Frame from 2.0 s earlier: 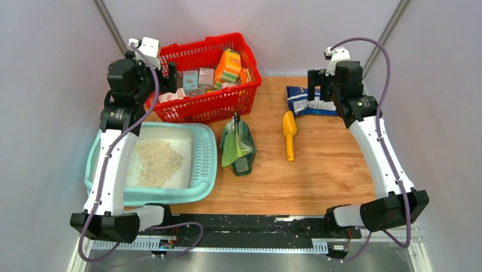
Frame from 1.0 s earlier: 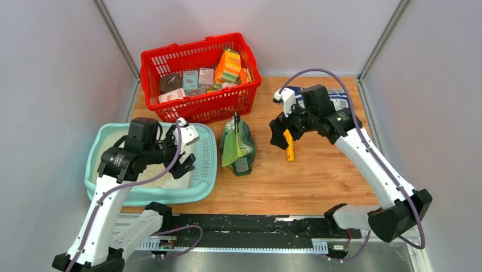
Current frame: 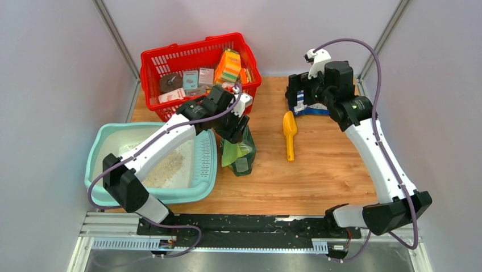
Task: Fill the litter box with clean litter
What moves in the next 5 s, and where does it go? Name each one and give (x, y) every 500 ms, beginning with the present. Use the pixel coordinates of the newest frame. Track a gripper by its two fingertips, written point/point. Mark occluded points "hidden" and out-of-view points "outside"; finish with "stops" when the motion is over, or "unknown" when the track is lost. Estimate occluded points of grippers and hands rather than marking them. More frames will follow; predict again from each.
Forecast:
black bag clip: hidden hidden (260, 143) (256, 141) (255, 140) (255, 141) (258, 133) (279, 127) (320, 152) (318, 164) (318, 169)
robot's left gripper: (232, 134)/(242, 140) (241, 141)/(241, 141) (237, 133)/(237, 133) (235, 127)/(235, 134) (228, 115)/(231, 126) (205, 110)/(219, 122) (197, 109)/(214, 119) (202, 112)/(217, 122) (211, 115)/(225, 126) (213, 121)/(225, 136) (208, 118)/(223, 131)
robot's right gripper: (286, 94)/(310, 87) (290, 94)/(313, 87) (298, 91)/(321, 87) (284, 119)/(298, 107) (260, 151)/(268, 130) (247, 143)/(256, 126) (251, 135)/(252, 133) (284, 105)/(285, 105) (316, 162)/(317, 161) (317, 166)/(320, 165) (307, 132)/(319, 127)

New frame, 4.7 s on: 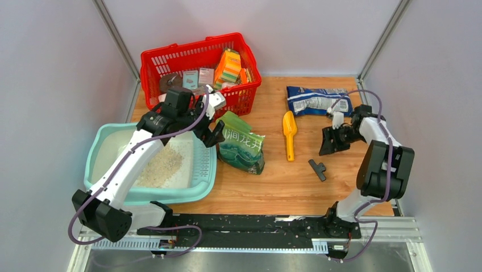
robot's left gripper: (212, 122)/(224, 138) (209, 118)/(225, 126) (210, 127)/(225, 136) (207, 121)/(222, 131) (209, 104)/(222, 120) (212, 97)/(218, 120) (224, 121)/(224, 123) (226, 115)/(226, 115) (223, 119)/(223, 119) (223, 119)/(223, 119) (221, 114)/(221, 114)
robot's right gripper: (319, 154)/(328, 152) (276, 133)/(285, 129) (247, 122)/(253, 127) (245, 121)/(245, 122) (242, 119)/(242, 119) (237, 123)/(237, 123) (237, 122)/(237, 122) (248, 105)/(260, 94) (251, 129)/(267, 120) (251, 137)/(269, 129) (255, 124)/(273, 115)

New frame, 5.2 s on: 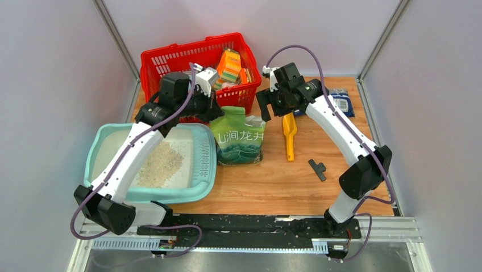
green litter bag: (238, 137) (238, 140) (239, 140) (243, 133) (246, 125) stops
robot's left gripper: (224, 112)/(224, 112) (224, 116)/(224, 116) (225, 118)/(225, 118) (234, 99)/(234, 99) (235, 100)/(238, 104) (233, 92)/(238, 99) (232, 92)/(237, 99) (230, 99)/(236, 106) (219, 106)/(225, 115) (208, 110)/(215, 120) (207, 109)/(214, 119)
robot's right gripper: (263, 119)/(282, 111) (251, 132)/(268, 122) (262, 128)/(265, 126) (273, 111)/(274, 111) (272, 113)/(273, 113) (260, 115)/(275, 109) (271, 114)/(286, 109) (275, 95)/(293, 89) (299, 124)/(315, 124) (287, 139)/(299, 139) (283, 147)/(292, 146)

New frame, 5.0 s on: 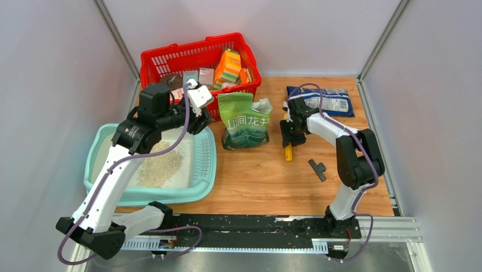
yellow scoop: (288, 135) (288, 137) (297, 100) (261, 126) (251, 133) (248, 126) (245, 116) (243, 106) (239, 103) (241, 101) (242, 101)
robot's left gripper: (207, 109)/(214, 119) (211, 111)/(217, 122) (217, 114)/(223, 126) (219, 112)/(224, 130) (232, 115)/(232, 129) (238, 122)/(238, 122) (225, 116)/(225, 116) (233, 106)/(233, 106) (233, 102)/(233, 102) (229, 100)/(235, 107) (233, 97)/(236, 101)
robot's right gripper: (284, 146)/(292, 145) (287, 152)/(291, 151) (301, 126)/(305, 123) (277, 143)/(277, 138) (263, 144)/(263, 139) (262, 144)/(262, 139) (276, 94)/(290, 77) (267, 87)/(276, 82) (258, 89)/(263, 87) (259, 92)/(260, 91) (258, 92)/(260, 91)

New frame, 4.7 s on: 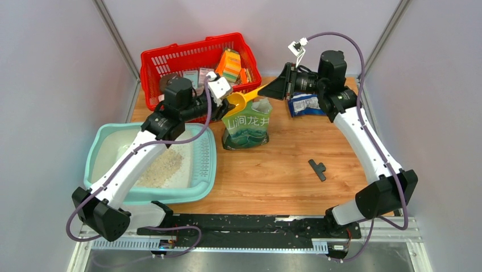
robot's left gripper: (231, 97)/(236, 106) (234, 96)/(234, 96) (235, 97)/(236, 100) (223, 95)/(231, 108) (228, 96)/(233, 107) (234, 99)/(235, 101) (239, 101)/(239, 101) stops
robot's right gripper: (259, 92)/(260, 90) (258, 91)/(260, 90) (258, 91)/(260, 90) (259, 92)/(260, 91) (258, 93)/(260, 92) (257, 96)/(259, 95) (257, 97)/(259, 96) (264, 84)/(272, 81) (255, 93)/(261, 91) (254, 94)/(258, 92) (254, 94)/(256, 93)

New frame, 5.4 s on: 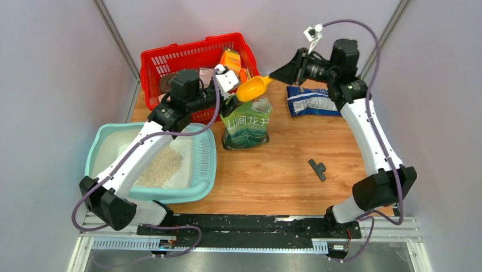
yellow scoop: (258, 86) (269, 83) (274, 88) (274, 97) (273, 101) (272, 103) (271, 100) (268, 95) (270, 100) (270, 106) (268, 112)
robot's left gripper: (234, 86)/(242, 101) (231, 93)/(237, 106) (235, 99)/(238, 105) (238, 106)/(238, 106) (238, 106)/(238, 106) (238, 106)/(238, 106) (239, 106)/(239, 106) (238, 107)/(238, 107) (238, 107)/(238, 107) (238, 108)/(238, 108) (238, 113)/(238, 113)
robot's right gripper: (270, 75)/(272, 74) (280, 71)/(282, 67) (279, 87)/(281, 82) (278, 94)/(278, 88) (277, 101)/(278, 95) (274, 107)/(274, 101) (274, 101)/(275, 95) (268, 100)/(267, 94) (274, 103)/(274, 97) (270, 108)/(270, 102) (267, 111)/(269, 107)

